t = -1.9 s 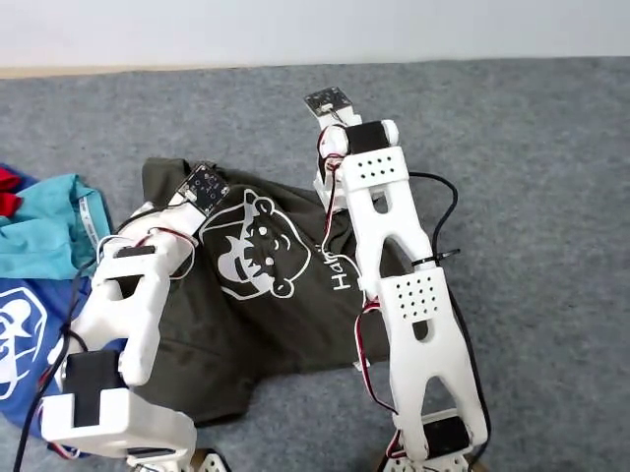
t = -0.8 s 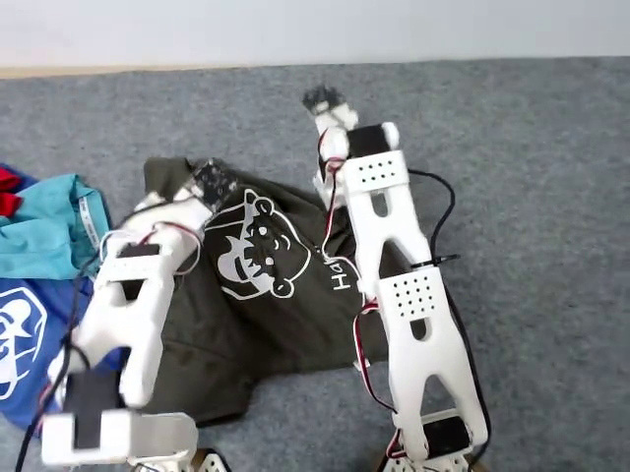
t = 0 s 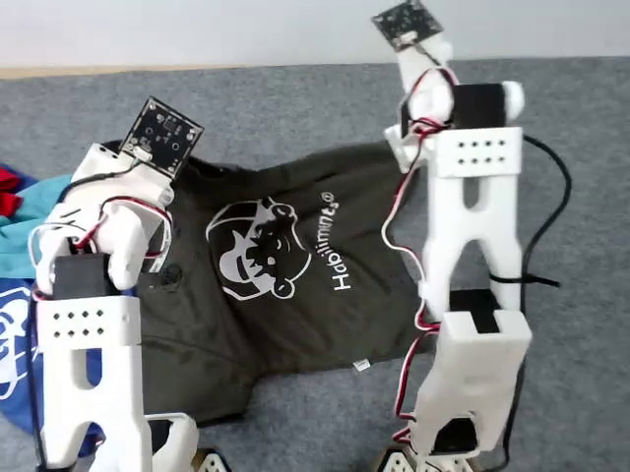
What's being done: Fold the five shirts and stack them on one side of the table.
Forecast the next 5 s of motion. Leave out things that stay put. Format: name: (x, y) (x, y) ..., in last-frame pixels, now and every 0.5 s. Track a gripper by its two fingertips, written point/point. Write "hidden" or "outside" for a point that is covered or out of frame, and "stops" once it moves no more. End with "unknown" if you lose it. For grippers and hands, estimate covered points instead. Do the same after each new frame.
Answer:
dark olive printed T-shirt: (269, 276) (254, 238) (239, 195) (250, 271) (271, 275) (291, 255) (291, 230) (288, 252) (285, 274) (281, 294) (279, 306)
left gripper: (120, 151)/(115, 147) (32, 73)/(24, 69) outside outside outside (87, 90)/(81, 87) (93, 65)/(86, 61) (110, 109)/(104, 105) (129, 186)/(124, 181) (147, 266)/(144, 261) (159, 314)/(158, 307)
right gripper: (409, 149)/(415, 147) (448, 109)/(456, 107) (540, 101)/(549, 99) (556, 163)/(565, 160) (525, 160)/(533, 158) (488, 138)/(495, 136) (481, 103)/(488, 101) (466, 146)/(473, 144) (455, 214)/(461, 212) (445, 284)/(451, 282) (437, 330)/(444, 328)

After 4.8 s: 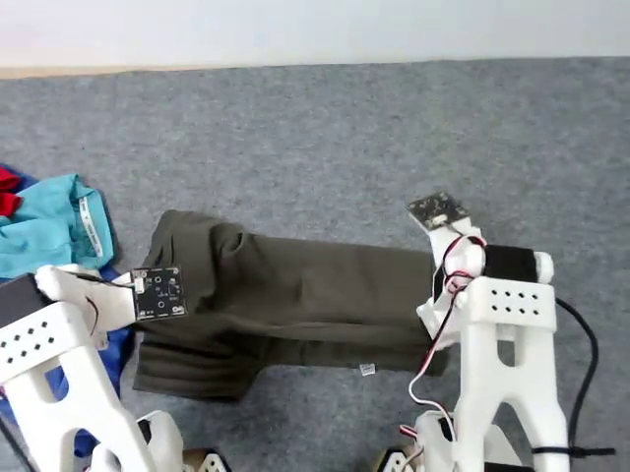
dark olive printed T-shirt: (280, 306) (279, 307) (279, 307) (279, 307) (279, 306) (279, 305) (291, 300) (310, 293) (321, 288) stops
left gripper: (157, 315)/(156, 309) (162, 314)/(161, 304) (155, 315)/(150, 292) (123, 300)/(114, 281) (105, 284)/(92, 272) (103, 281)/(89, 270) (104, 280)/(90, 269) (107, 279)/(94, 268) (111, 279)/(98, 268) (117, 280)/(103, 268) (118, 280)/(104, 268)
right gripper: (439, 326)/(445, 324) (435, 335)/(442, 333) (430, 327)/(454, 320) (425, 289)/(453, 285) (422, 272)/(447, 271) (430, 266)/(443, 266) (446, 258)/(454, 258) (467, 248)/(475, 249) (471, 248)/(484, 249) (450, 263)/(477, 265) (442, 284)/(473, 286)

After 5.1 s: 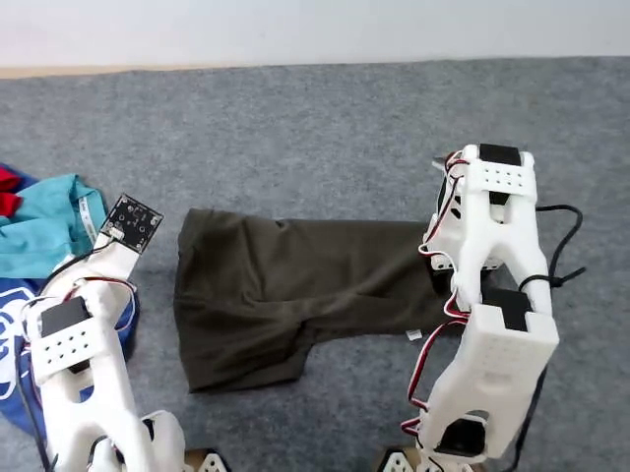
left gripper: (118, 280)/(104, 268) (118, 280)/(104, 268) (119, 282)/(105, 270) (121, 285)/(107, 273) (121, 285)/(107, 273) (129, 284)/(115, 272) (131, 283)/(117, 271) (135, 275)/(120, 264) (140, 265)/(125, 254) (158, 261)/(142, 248) (226, 285)/(211, 264)
right gripper: (441, 289)/(472, 290) (449, 295)/(476, 298) (454, 298)/(472, 301) (457, 301)/(464, 302) (467, 328)/(474, 329) (478, 330)/(489, 332) (465, 275)/(482, 277) (460, 251)/(475, 252) (458, 238)/(468, 239) (458, 228)/(469, 229) (480, 239)/(503, 242)

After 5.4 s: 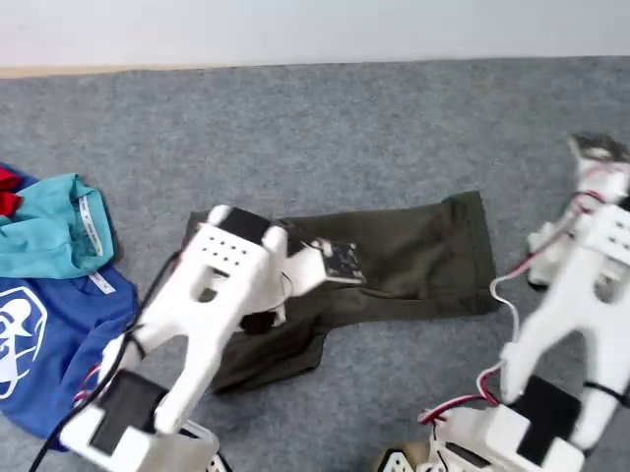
dark olive printed T-shirt: (327, 280) (327, 280) (327, 280) (328, 278) (332, 271) (338, 264) stops
left gripper: (262, 332)/(256, 304) (277, 361)/(279, 335) (281, 363)/(283, 348) (281, 345)/(282, 339) (278, 315)/(279, 309) (272, 268)/(271, 262) (268, 270)/(267, 258) (265, 284)/(265, 264) (255, 296)/(253, 270) (243, 304)/(240, 279) (240, 292)/(236, 272)
right gripper: (535, 284)/(556, 292) (586, 324)/(604, 335) (598, 332)/(616, 344) (598, 332)/(616, 344) (598, 332)/(616, 344) (586, 337)/(604, 349) (582, 338)/(600, 350) (581, 338)/(598, 349) (577, 335)/(594, 347) (572, 331)/(590, 343) (572, 331)/(590, 343)

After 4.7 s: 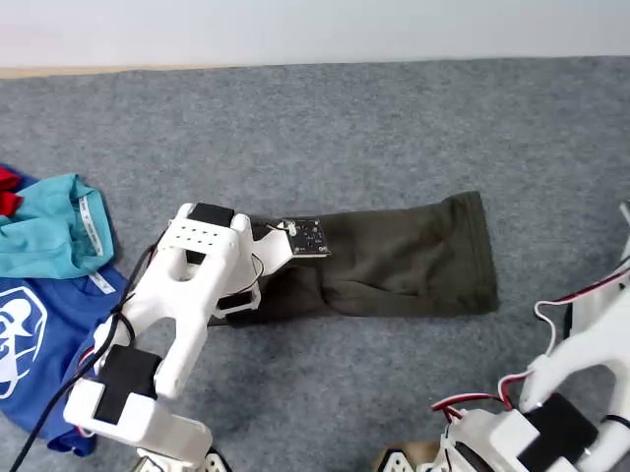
dark olive printed T-shirt: (341, 263) (341, 263) (341, 263) (341, 263) (341, 263) (341, 263) (341, 263) (341, 263) (340, 263) (327, 263) (296, 263)
left gripper: (244, 309)/(241, 283) (237, 281)/(233, 265) (224, 269)/(215, 251) (199, 249)/(186, 229) (112, 229)/(92, 219) (42, 250)/(24, 247) (15, 268)/(0, 267) (16, 275)/(1, 274) stops
right gripper: (572, 331)/(590, 343) (572, 331)/(590, 343) (565, 330)/(584, 341) (535, 319)/(556, 329) (499, 285)/(525, 292) (474, 271)/(501, 275) (465, 268)/(489, 271) (471, 267)/(484, 269) (471, 257)/(478, 258) (429, 242)/(436, 241) (348, 231)/(354, 229)

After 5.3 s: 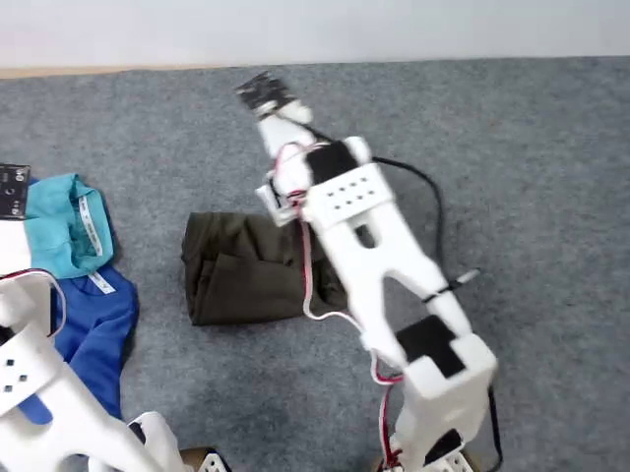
dark olive printed T-shirt: (274, 263) (258, 263) (257, 263) (256, 263) (256, 263) (253, 264) (240, 268) (240, 269) stops
left gripper: (20, 278)/(2, 277) (25, 281)/(6, 280) (25, 282)/(6, 281) (26, 282)/(7, 281) (26, 283)/(7, 282) (28, 285)/(9, 284) (32, 288)/(14, 287) (41, 295)/(26, 294) (49, 303)/(39, 302) (58, 316)/(52, 316) (59, 317)/(53, 317)
right gripper: (294, 226)/(300, 223) (218, 246)/(222, 242) (207, 251)/(212, 247) (200, 257)/(208, 250) (205, 270)/(220, 255) (209, 294)/(226, 279) (188, 304)/(201, 288) (200, 279)/(214, 265) (210, 260)/(225, 248) (213, 267)/(225, 257) (216, 273)/(222, 267)

